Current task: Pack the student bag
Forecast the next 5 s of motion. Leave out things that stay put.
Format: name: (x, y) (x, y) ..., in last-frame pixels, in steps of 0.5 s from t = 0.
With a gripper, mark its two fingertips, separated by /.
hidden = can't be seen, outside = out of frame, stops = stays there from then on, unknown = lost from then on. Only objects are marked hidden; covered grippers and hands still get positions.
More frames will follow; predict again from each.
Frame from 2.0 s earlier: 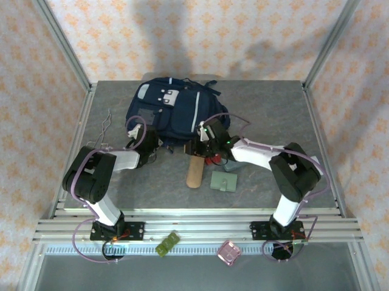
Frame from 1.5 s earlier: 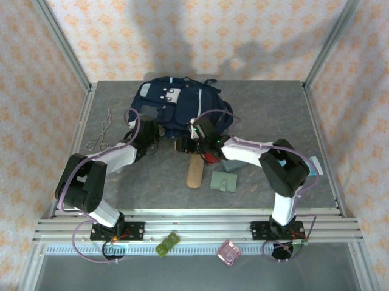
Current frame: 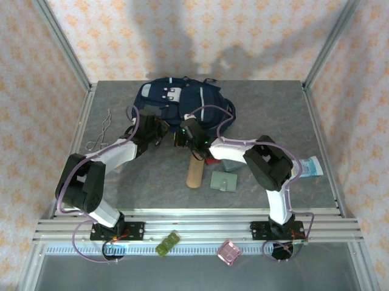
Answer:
navy blue backpack: (184, 105) (184, 105) (188, 106) (193, 108) (194, 109) (193, 109) (192, 110) (197, 112) (207, 114) (212, 116) (212, 116)
left gripper: (165, 122)/(169, 127) (165, 122)/(169, 127) (167, 120)/(171, 125) (167, 113)/(171, 118) (175, 122)/(179, 127) (182, 132)/(186, 137) (179, 130)/(183, 136) (176, 122)/(180, 127) (174, 110)/(178, 116) (176, 113)/(180, 119) (179, 125)/(182, 131)
right gripper: (174, 134)/(174, 145) (194, 136)/(193, 144) (211, 135)/(210, 142) (203, 138)/(203, 146) (193, 142)/(193, 150) (192, 144)/(192, 151) (204, 140)/(204, 147) (206, 137)/(206, 144) (196, 137)/(195, 144) (187, 137)/(187, 144) (184, 138)/(184, 145)

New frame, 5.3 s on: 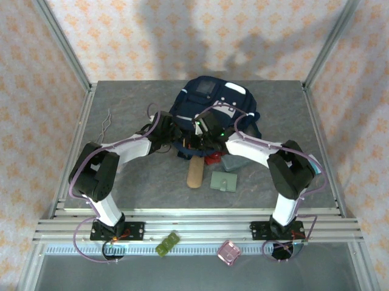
navy blue backpack: (213, 116) (215, 116) (217, 116) (217, 115) (218, 114) (213, 113) (204, 111) (205, 110) (206, 110) (203, 110) (203, 108)
left gripper: (179, 127)/(182, 133) (166, 120)/(169, 126) (170, 120)/(174, 126) (186, 127)/(189, 132) (185, 128)/(188, 133) (176, 123)/(179, 127) (167, 100)/(170, 105) (179, 129)/(182, 135) (182, 132)/(185, 136) (177, 132)/(180, 137) (174, 130)/(177, 135)
right gripper: (184, 139)/(184, 147) (208, 143)/(208, 150) (214, 143)/(213, 151) (206, 143)/(205, 150) (203, 143)/(202, 151) (215, 143)/(214, 150) (193, 136)/(193, 144) (189, 139)/(188, 146) (186, 140)/(185, 147) (197, 139)/(197, 147) (212, 135)/(211, 142)

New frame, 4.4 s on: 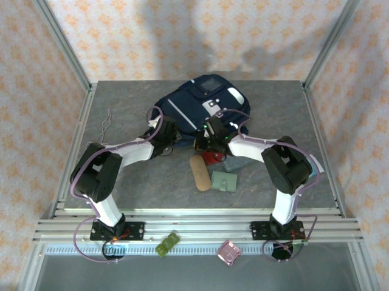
navy blue backpack: (204, 110) (202, 109) (210, 107) (218, 112) (218, 112) (216, 113) stops
left gripper: (177, 132)/(181, 137) (174, 130)/(177, 135) (178, 122)/(181, 127) (178, 113)/(181, 118) (182, 115)/(185, 123) (191, 125)/(194, 134) (189, 128)/(191, 134) stops
right gripper: (195, 140)/(194, 147) (211, 135)/(210, 143) (214, 131)/(213, 139) (206, 139)/(204, 146) (203, 141)/(202, 148) (202, 135)/(201, 143) (214, 131)/(216, 139) (222, 130)/(228, 142) (222, 131)/(230, 144) (224, 131)/(227, 140) (225, 130)/(228, 140)

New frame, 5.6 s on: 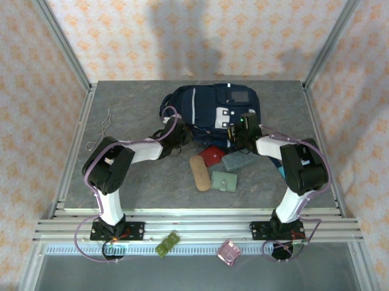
left gripper: (190, 130)/(192, 136) (191, 131)/(193, 136) (195, 122)/(198, 130) (209, 121)/(209, 130) (219, 120)/(218, 130) (218, 121)/(216, 132) (215, 123)/(213, 133) (211, 126)/(209, 136) stops
right gripper: (229, 129)/(230, 139) (230, 127)/(232, 137) (230, 118)/(233, 127) (229, 118)/(233, 127) stops

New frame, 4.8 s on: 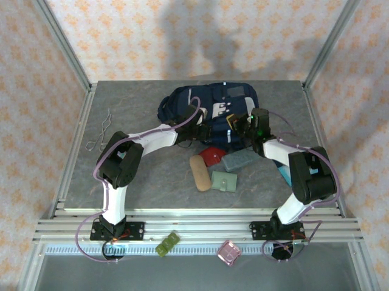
navy blue backpack: (212, 114) (211, 114) (211, 114) (202, 107) (205, 107) (208, 109) (210, 110) (213, 111) stops
left gripper: (211, 129)/(209, 136) (210, 127)/(208, 135) (187, 124)/(186, 130) (191, 125)/(191, 132) (201, 125)/(199, 131) (203, 127)/(201, 133) (204, 129)/(202, 135) (190, 127)/(188, 134) (181, 128)/(180, 135) (184, 129)/(183, 136) (191, 128)/(188, 136)
right gripper: (227, 118)/(231, 127) (226, 118)/(231, 127) (229, 119)/(233, 128) (226, 105)/(230, 114) (226, 120)/(235, 132) (214, 124)/(222, 134) (205, 128)/(211, 135) (210, 129)/(217, 137) (213, 128)/(220, 136) stops

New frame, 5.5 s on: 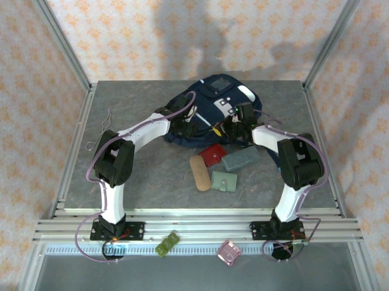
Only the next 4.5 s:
left gripper: (197, 127)/(193, 135) (196, 128)/(192, 136) (194, 129)/(190, 137) (193, 128)/(190, 136) (190, 127)/(187, 134) (179, 126)/(178, 133) (181, 124)/(180, 132) (185, 119)/(183, 130) (181, 127)/(180, 135) (184, 133)/(182, 140)
right gripper: (213, 127)/(219, 135) (213, 127)/(219, 135) (213, 127)/(219, 135) (213, 127)/(219, 135) (213, 127)/(219, 135) (212, 127)/(219, 135) (213, 128)/(219, 135) (213, 128)/(219, 135) (214, 127)/(222, 138) (201, 131)/(211, 142)

